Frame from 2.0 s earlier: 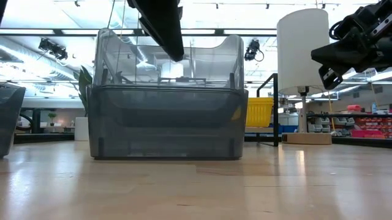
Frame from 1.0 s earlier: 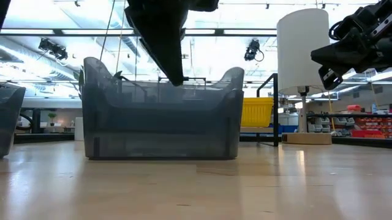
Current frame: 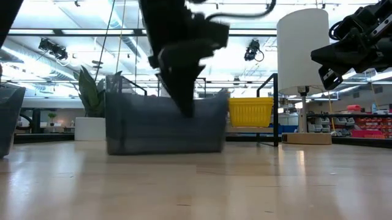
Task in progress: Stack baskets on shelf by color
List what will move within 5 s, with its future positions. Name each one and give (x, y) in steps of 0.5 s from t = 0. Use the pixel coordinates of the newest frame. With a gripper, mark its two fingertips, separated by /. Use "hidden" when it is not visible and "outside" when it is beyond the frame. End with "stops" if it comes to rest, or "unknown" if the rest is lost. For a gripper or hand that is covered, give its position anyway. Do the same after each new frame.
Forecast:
translucent gray bin: (165, 119) (153, 120) stops
translucent gray bin: (165, 124) (153, 124) stops
translucent gray bin: (5, 121) (5, 121) (5, 121) (5, 121) (5, 121) (5, 121) (6, 121) (11, 124) (17, 124) stops
robot's left gripper: (185, 111)/(190, 116) (174, 109)/(177, 114) (153, 53)/(156, 54) (98, 48)/(99, 50) (38, 64)/(37, 64) outside (2, 112)/outside (67, 89)/(46, 89) (15, 77)/(12, 74) outside outside

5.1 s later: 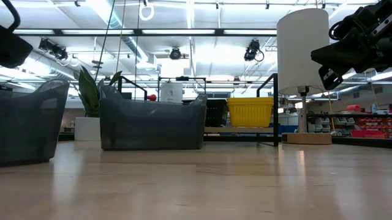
translucent gray bin: (153, 120) (153, 120) (153, 120) (152, 120) (149, 120) (143, 119) (142, 119) (142, 117) (141, 100) (138, 58) (145, 63)
translucent gray bin: (153, 124) (153, 124) (153, 124) (152, 124) (148, 125) (143, 125) (141, 125) (141, 123) (141, 105) (140, 64) (146, 66)
translucent gray bin: (17, 124) (67, 80) (135, 46) (152, 67) (146, 83) (143, 104) (142, 108) (142, 106) (139, 91) (136, 51) (143, 58)
robot's left gripper: outside (17, 65)/(17, 65) (146, 43)/(146, 43) (152, 63)/(152, 63) (142, 87)/(142, 87) (135, 74)/(135, 72) (113, 59)/(97, 58) (107, 99)/(82, 104) (89, 110)/(87, 111) (128, 48)/(128, 47) (153, 63)/(153, 63)

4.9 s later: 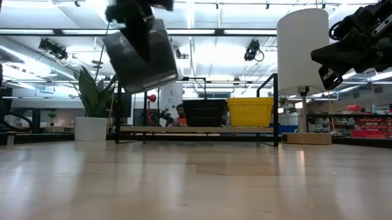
translucent gray bin: (143, 57) (151, 83) (150, 92) (149, 101) stops
translucent gray bin: (145, 61) (152, 86) (151, 95) (149, 103) stops
translucent gray bin: (141, 53) (150, 79) (150, 88) (149, 97) stops
robot's left gripper: (149, 60)/(149, 60) (155, 86)/(155, 86) (151, 93)/(150, 94) (151, 93)/(149, 95) (156, 82)/(154, 85) (201, 71)/(203, 73) (209, 102)/(209, 107) (206, 105)/(208, 108) (201, 107)/(206, 109) (202, 107)/(206, 108) (200, 107)/(203, 109)

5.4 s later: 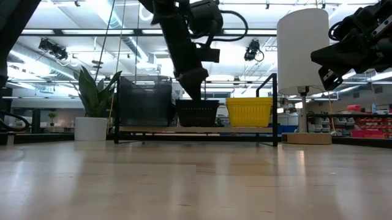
robot's left gripper: (197, 100)/(200, 104) (207, 73)/(208, 74) (173, 66)/(174, 65) (133, 71)/(133, 71) (112, 55)/(112, 55) (107, 65)/(107, 65) stops

